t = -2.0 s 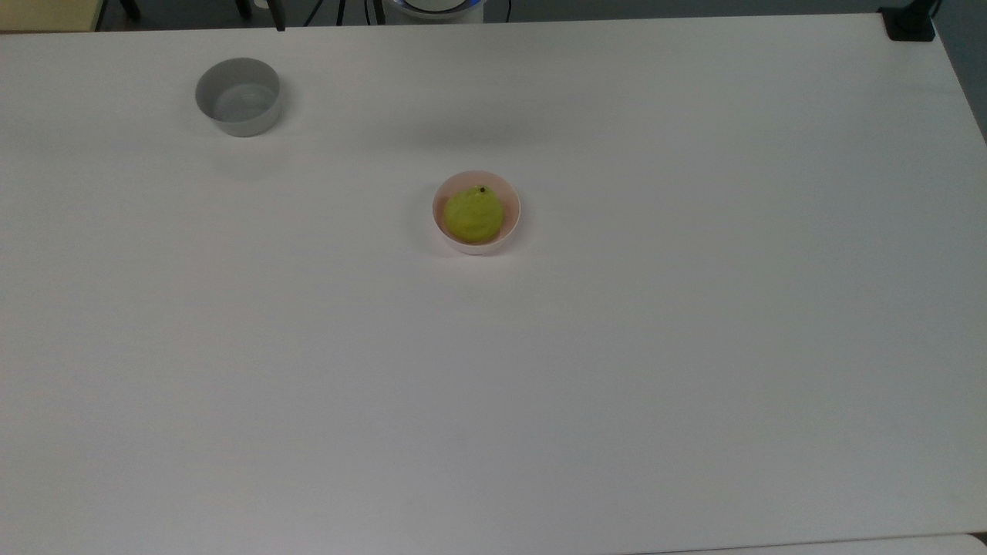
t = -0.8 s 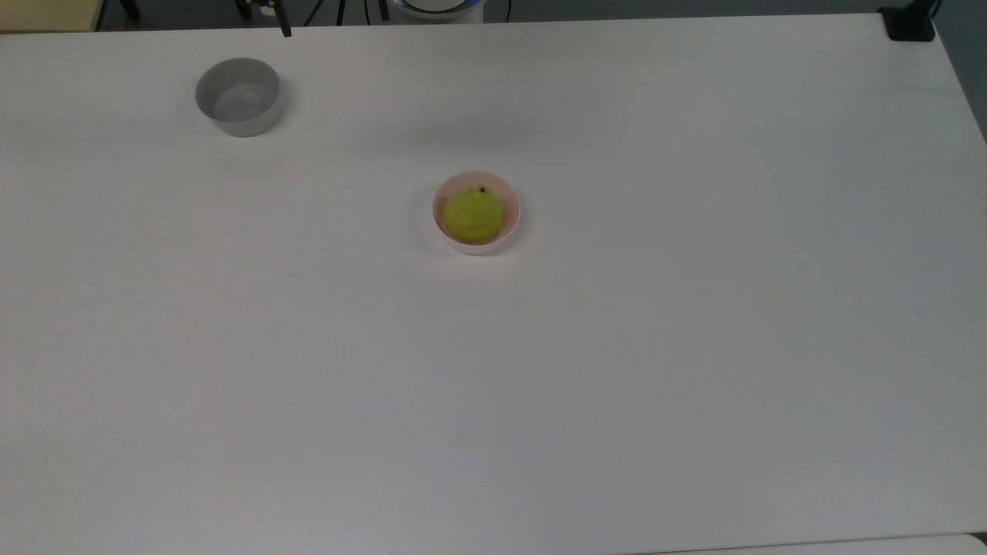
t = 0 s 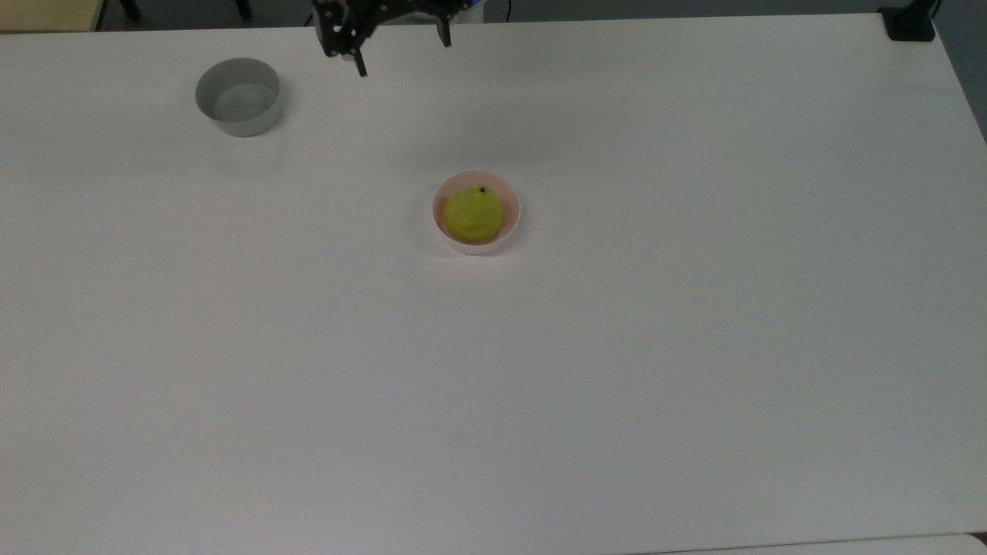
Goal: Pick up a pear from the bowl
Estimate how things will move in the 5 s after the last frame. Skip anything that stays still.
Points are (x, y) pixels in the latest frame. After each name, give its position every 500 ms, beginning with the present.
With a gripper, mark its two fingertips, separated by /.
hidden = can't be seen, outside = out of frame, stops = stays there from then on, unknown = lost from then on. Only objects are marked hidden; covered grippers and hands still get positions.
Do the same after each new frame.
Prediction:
green pear: (473, 214) (473, 214) (473, 214) (474, 214) (478, 214) (478, 216) (473, 207) (453, 155) (434, 88) (383, 59) (310, 71)
gripper: (366, 71)/(443, 46) (425, 137)/(499, 126) (444, 174)/(512, 163) (447, 200)/(512, 190) (454, 217)/(506, 208) (456, 217)/(504, 210) (451, 210)/(501, 203) (427, 152)/(484, 148) (416, 77)/(479, 73) (344, 49)/(409, 38) (271, 70)/(337, 57)

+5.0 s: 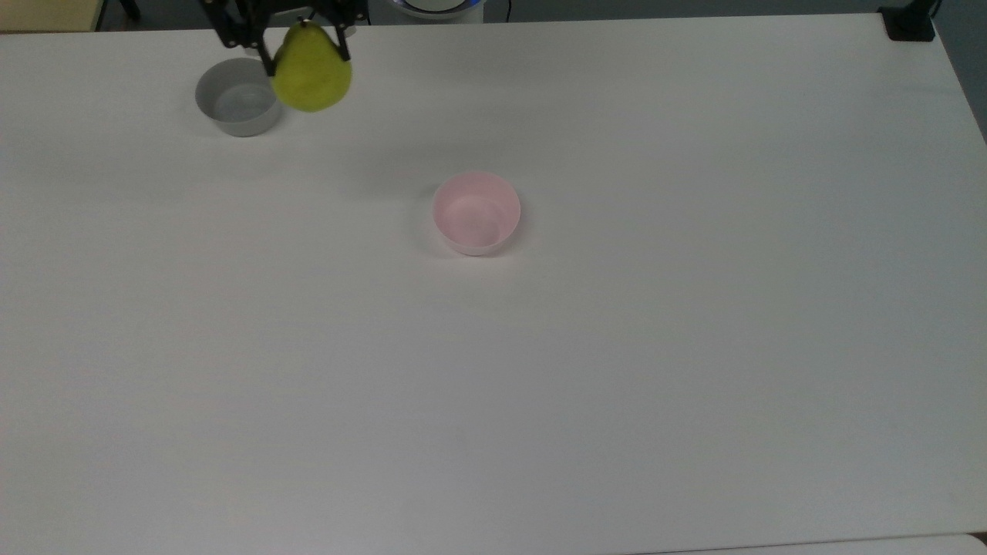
green pear: (311, 69) (248, 125) (214, 183) (210, 226) (224, 243) stops
gripper: (273, 69)/(339, 56) (203, 114)/(268, 106) (178, 185)/(239, 179) (179, 226)/(236, 221) (196, 243)/(249, 238) (198, 246)/(253, 240) (185, 241)/(255, 235) (186, 177)/(264, 170) (197, 82)/(280, 85) (235, 42)/(321, 43) (275, 31)/(364, 28)

